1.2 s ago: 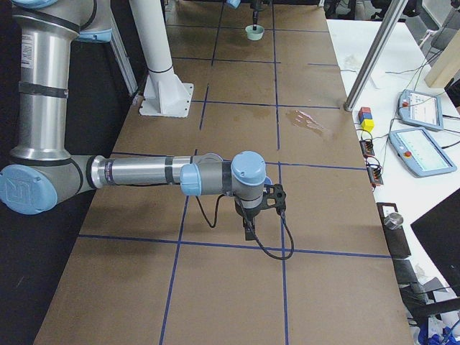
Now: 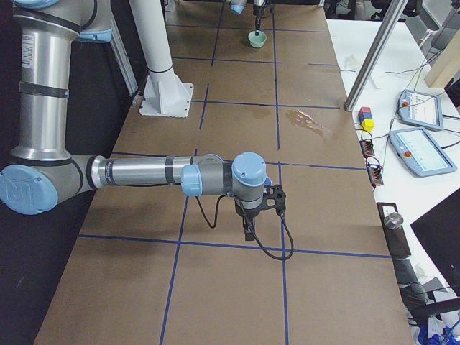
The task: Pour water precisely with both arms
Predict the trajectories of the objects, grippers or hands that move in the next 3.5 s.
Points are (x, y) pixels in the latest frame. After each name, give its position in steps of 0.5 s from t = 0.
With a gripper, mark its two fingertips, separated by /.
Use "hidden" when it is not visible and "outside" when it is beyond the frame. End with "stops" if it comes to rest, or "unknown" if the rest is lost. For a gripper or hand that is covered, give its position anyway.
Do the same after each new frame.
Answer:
robot's left gripper: (258, 39)/(258, 39) (259, 38)/(259, 40) (263, 33)/(262, 37) (268, 20)/(266, 25) outside/(265, 5) outside outside outside

